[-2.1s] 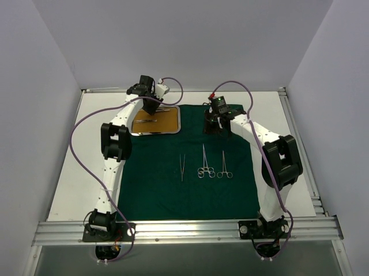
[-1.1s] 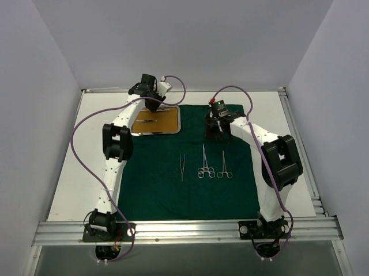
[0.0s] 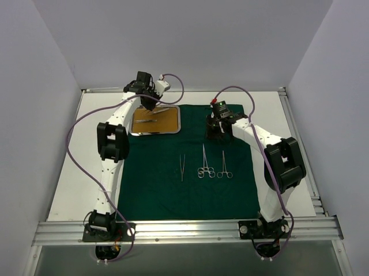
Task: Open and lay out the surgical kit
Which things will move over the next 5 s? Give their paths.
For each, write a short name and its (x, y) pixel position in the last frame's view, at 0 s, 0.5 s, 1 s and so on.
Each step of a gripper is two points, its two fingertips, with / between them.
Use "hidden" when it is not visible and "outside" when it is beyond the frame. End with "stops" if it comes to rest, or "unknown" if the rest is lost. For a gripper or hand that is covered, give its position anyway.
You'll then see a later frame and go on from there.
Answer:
long steel tweezers: (150, 109) hidden hidden hidden hidden hidden hidden (183, 155) (183, 154) (183, 153) (184, 151)
robot's left gripper: (154, 108)/(154, 108) (157, 108)/(157, 108) (159, 160)/(159, 160) (166, 162)/(166, 162) (180, 157)/(180, 157) (185, 155)/(185, 155) (179, 155)/(179, 155) (179, 159)/(179, 159) (180, 159)/(180, 159) (180, 159)/(180, 159) (185, 157)/(178, 161)
robot's right gripper: (205, 138)/(209, 138) (209, 132)/(213, 132) (216, 131)/(219, 131) (218, 140)/(221, 140) (217, 142)/(220, 142) (215, 143)/(218, 144) (195, 140)/(200, 140) (181, 142)/(185, 142) (176, 147)/(178, 146) (176, 146)/(177, 146) (183, 144)/(183, 144)

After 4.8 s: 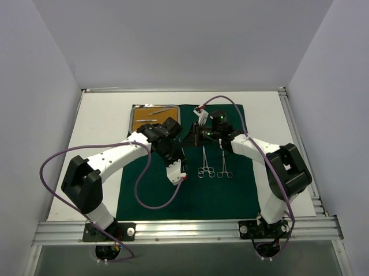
robot's left gripper: (184, 158)/(179, 160) (185, 148)/(180, 153) (144, 145)/(146, 152) (141, 152)/(145, 157) (142, 152)/(146, 157) (142, 152)/(146, 157) (142, 152)/(146, 157) (142, 152)/(146, 157) (142, 151)/(146, 156) (142, 149)/(146, 154) (141, 118)/(148, 122)
robot's right gripper: (180, 145)/(181, 145) (188, 140)/(189, 141) (187, 141)/(188, 141) (186, 146)/(186, 146) (184, 145)/(185, 145) (183, 148)/(184, 148) (182, 147)/(183, 148) (183, 148)/(184, 149) (183, 147)/(185, 148) (185, 146)/(189, 147) (187, 128)/(192, 129)

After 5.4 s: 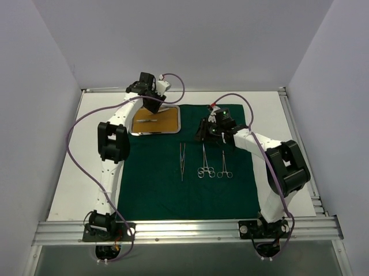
short curved-tip steel tweezers: (159, 112) (159, 112) (158, 110) hidden (168, 135) (171, 155) (171, 153) (173, 150) (175, 146) (169, 153) hidden
robot's left gripper: (152, 108)/(158, 112) (155, 110)/(160, 114) (157, 112)/(157, 112) (156, 100)/(156, 101) (165, 129)/(164, 130) (171, 154)/(170, 155) (171, 151)/(170, 152) (170, 150)/(170, 151) (170, 137)/(165, 148) (133, 126)/(137, 145) (110, 151)/(126, 162)
robot's right gripper: (194, 139)/(199, 140) (195, 139)/(200, 140) (195, 138)/(201, 139) (200, 134)/(206, 135) (209, 116)/(218, 117) (175, 141)/(179, 139) (171, 155)/(175, 151) (170, 156)/(172, 155) (173, 151)/(174, 151) (168, 156)/(169, 155) (165, 170)/(166, 170)

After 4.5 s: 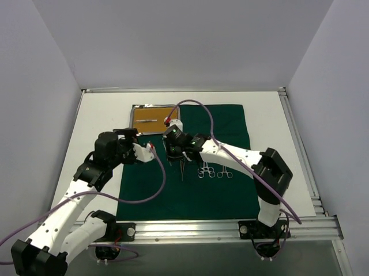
short curved-tip steel tweezers: (168, 154) hidden (167, 172) stops
robot's left gripper: (130, 129)/(136, 148) (109, 151)/(126, 162) (110, 152)/(127, 162) (110, 153)/(127, 162) (110, 152)/(127, 162) (116, 138)/(131, 147) (141, 117)/(148, 125) (138, 115)/(143, 123) (140, 124)/(141, 126) (141, 124)/(141, 126) (145, 117)/(147, 125)
robot's right gripper: (167, 157)/(168, 157) (164, 172)/(166, 171) (167, 175)/(168, 175) (167, 174)/(169, 174) (165, 173)/(170, 173) (172, 137)/(181, 137) (189, 126)/(197, 127) (186, 133)/(193, 133) (184, 132)/(192, 132) (185, 134)/(192, 134) (186, 135)/(193, 135)

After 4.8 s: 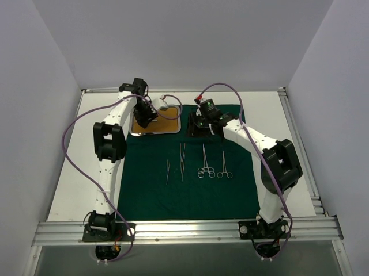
robot's left gripper: (144, 122)/(146, 128) (144, 111)/(147, 120) (142, 120)/(143, 124) (142, 122)/(142, 123) (151, 110)/(151, 111) (169, 131)/(168, 132) (173, 149)/(172, 150) (167, 149)/(166, 149) (168, 148)/(167, 149) (168, 144)/(168, 145) (170, 138)/(165, 149)
robot's right gripper: (186, 135)/(193, 135) (186, 135)/(193, 135) (186, 135)/(193, 135) (186, 135)/(193, 135) (193, 111)/(200, 110) (191, 120)/(197, 117) (174, 139)/(179, 135) (184, 151)/(188, 149) (175, 150)/(178, 148) (173, 152)/(176, 151) (175, 150)/(176, 150)

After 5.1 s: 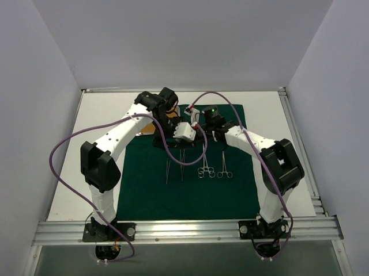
flat steel scalpel handle: hidden (170, 97) (161, 98) (160, 98) (161, 98) (152, 111) (150, 117) hidden hidden hidden hidden
robot's left gripper: (171, 134)/(165, 149) (137, 103)/(143, 111) (148, 89)/(156, 103) (157, 88)/(160, 93) (161, 93)/(161, 93) (153, 106)/(153, 106) (151, 114)/(151, 114) (148, 114)/(148, 114) (149, 116)/(149, 116) (144, 120)/(152, 116) (131, 116)/(147, 111)
robot's right gripper: (178, 148)/(179, 147) (179, 124)/(179, 124) (159, 107)/(160, 107) (160, 109)/(160, 109) (160, 112)/(163, 109) (153, 124)/(166, 114) (152, 123)/(160, 118) (144, 130)/(154, 125) (149, 127)/(154, 125) (150, 128)/(152, 127) (161, 126)/(163, 125)

